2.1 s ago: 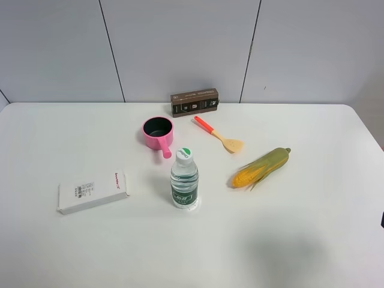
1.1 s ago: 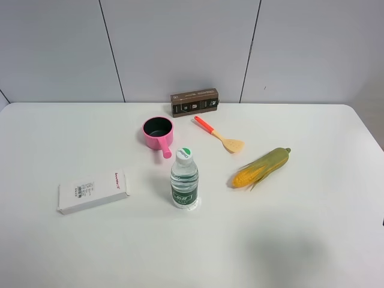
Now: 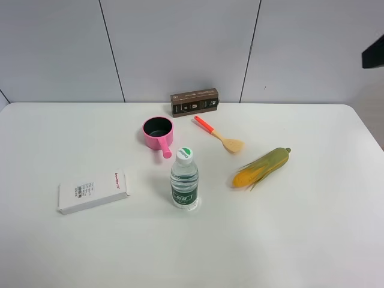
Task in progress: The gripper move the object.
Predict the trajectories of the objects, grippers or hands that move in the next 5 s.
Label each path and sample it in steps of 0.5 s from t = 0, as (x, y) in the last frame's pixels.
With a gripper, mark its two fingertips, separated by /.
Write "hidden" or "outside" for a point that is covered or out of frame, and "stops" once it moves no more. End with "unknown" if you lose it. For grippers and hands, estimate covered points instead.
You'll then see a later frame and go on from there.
toy spatula with orange handle: (220, 135) (220, 135) (220, 135) (220, 135) (220, 135) (220, 135) (220, 135) (220, 135) (220, 135) (218, 133) (215, 128)
black robot gripper: (363, 67)/(368, 68) (312, 84)/(319, 82) (261, 101)/(271, 97) (227, 113)/(237, 113) (204, 123)/(213, 130) (198, 131)/(208, 139) (196, 136)/(205, 144) (194, 137)/(203, 142) (191, 136)/(200, 142) (190, 132)/(196, 135) (190, 125)/(193, 128)

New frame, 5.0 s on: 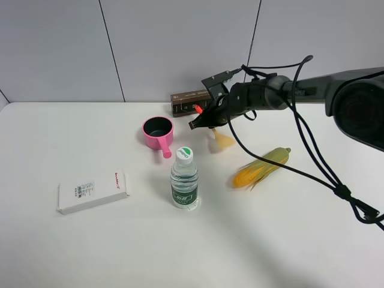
toy spatula with orange handle: (215, 128) (213, 89) (184, 85) (155, 82) (143, 102) (143, 115) (145, 111) (147, 107) (149, 114) stops
black robot gripper: (190, 125)/(193, 128) (185, 86)/(188, 91) (156, 85)/(160, 91) (128, 86)/(132, 92) (117, 110)/(122, 116) (118, 123)/(122, 129) (120, 120)/(125, 126) (123, 117)/(127, 122) (127, 110)/(126, 124) (124, 105)/(124, 120) (111, 80)/(115, 96)

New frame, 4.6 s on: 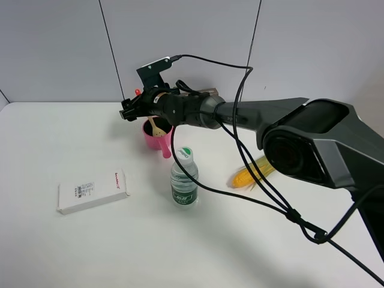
black robot gripper: (123, 104)/(124, 119) (109, 72)/(113, 89) (137, 70)/(144, 91) (165, 68)/(175, 93) (218, 60)/(227, 81) (284, 49)/(291, 59) (350, 38)/(355, 38) outside outside outside outside

